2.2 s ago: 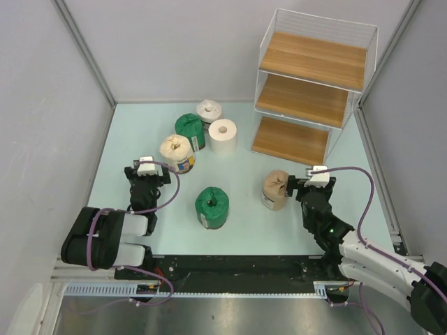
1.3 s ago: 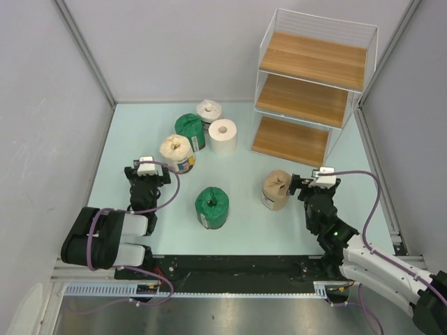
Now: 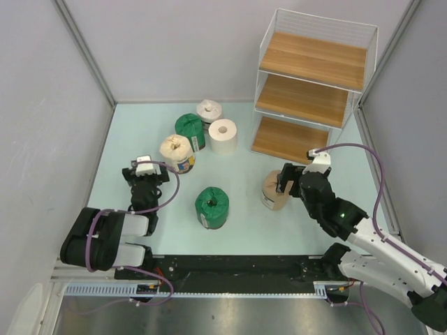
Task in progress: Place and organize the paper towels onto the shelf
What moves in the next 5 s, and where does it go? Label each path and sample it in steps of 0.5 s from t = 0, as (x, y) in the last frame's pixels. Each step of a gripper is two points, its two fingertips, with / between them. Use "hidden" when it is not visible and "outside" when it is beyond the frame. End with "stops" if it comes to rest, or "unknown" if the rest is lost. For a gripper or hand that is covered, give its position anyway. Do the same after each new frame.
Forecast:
green wrapped paper roll: (212, 207) (212, 207) (212, 207) (212, 207) (212, 207) (213, 207) (222, 192) (242, 167) (260, 153) (267, 145) (251, 136)
robot's left gripper: (135, 166)/(159, 161) (131, 149)/(157, 144) (136, 148)/(161, 144) (145, 163)/(170, 164) (150, 168)/(175, 172) (152, 168)/(176, 172) stops
robot's right gripper: (278, 175)/(303, 177) (275, 176)/(300, 177) (265, 177)/(290, 176) (228, 193)/(253, 186) (211, 203)/(234, 197) (217, 197)/(231, 196) (223, 191)/(231, 190) (254, 159)/(262, 160) (271, 146)/(279, 149) (277, 142)/(285, 145) (263, 130)/(273, 130)

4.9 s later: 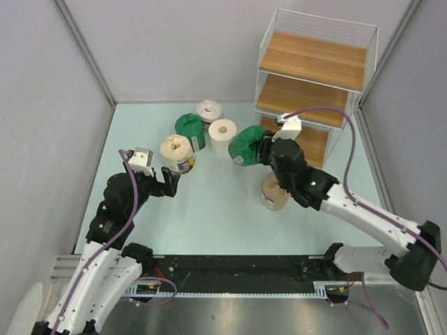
green wrapped paper roll: (248, 146) (271, 80) (300, 42) (303, 40) (304, 37) (299, 30) (297, 27) stops
robot's right gripper: (259, 141)/(268, 141) (283, 76)/(294, 78) (314, 39)/(325, 42) (318, 36)/(328, 40) (319, 32)/(336, 38) (318, 24)/(336, 32) (240, 81)/(262, 78) (184, 121)/(201, 117) (189, 110)/(205, 111) (190, 117)/(207, 118) (190, 122)/(207, 123)

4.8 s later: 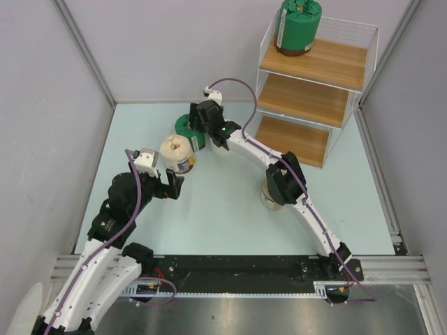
green wrapped paper roll: (190, 133) (190, 133) (190, 133) (192, 134) (197, 139) (211, 159) (226, 160) (310, 68) (335, 45) (336, 45) (342, 45)
unwrapped white paper roll: (223, 137) (223, 137) (223, 137) (223, 137) (223, 137) hidden hidden (230, 144) stops
robot's right gripper: (190, 121)/(208, 123) (190, 122)/(207, 123) (187, 128)/(204, 127) (195, 128)/(200, 127) (199, 129)/(204, 128) (215, 146)/(220, 145) (230, 160)/(236, 158) (329, 56)/(337, 58) (343, 40)/(351, 43) (350, 39)/(358, 41) (359, 39)/(367, 42)

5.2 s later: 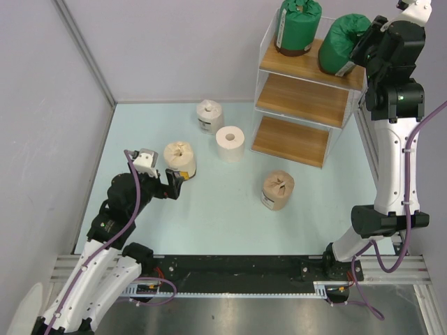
robot's left gripper: (159, 171)/(183, 176) (159, 171)/(183, 176) (158, 167)/(182, 174) (195, 116)/(218, 128) (240, 28)/(267, 39) (246, 14)/(275, 21) (223, 64)/(250, 75) (188, 122)/(213, 134) (184, 126)/(209, 137) (184, 130)/(208, 143) (179, 138)/(203, 151)
robot's right gripper: (358, 39)/(366, 42) (353, 33)/(373, 42) (358, 36)/(380, 47) (389, 29)/(416, 40) (379, 34)/(404, 47) (365, 32)/(389, 44) (305, 8)/(332, 5) (256, 35)/(280, 27) (254, 36)/(279, 25) (285, 9)/(318, 3) outside

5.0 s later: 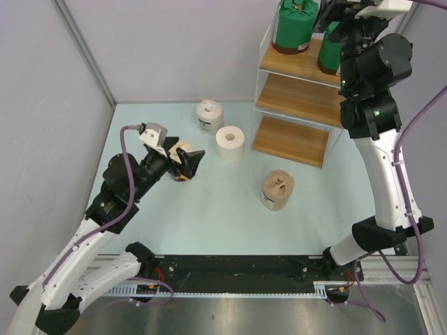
robot's left gripper: (179, 138)/(203, 150) (180, 143)/(204, 155) (183, 143)/(206, 155) (183, 145)/(206, 157) (183, 144)/(206, 157) (181, 146)/(204, 157) (180, 146)/(203, 157) (180, 146)/(203, 158) (179, 146)/(203, 158) stops
robot's right gripper: outside outside outside outside outside outside outside outside outside (305, 1)/(319, 10) (298, 11)/(309, 21)

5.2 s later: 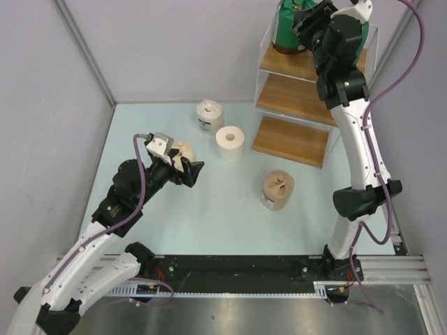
robot's right gripper: (297, 12)/(308, 22) (297, 16)/(306, 25) (302, 17)/(304, 19) (299, 11)/(308, 19) (301, 7)/(311, 17) (305, 8)/(309, 13) (308, 12)/(308, 12) (297, 13)/(307, 20) (343, 105)/(363, 114) (339, 151)/(362, 161) (332, 137)/(356, 144)

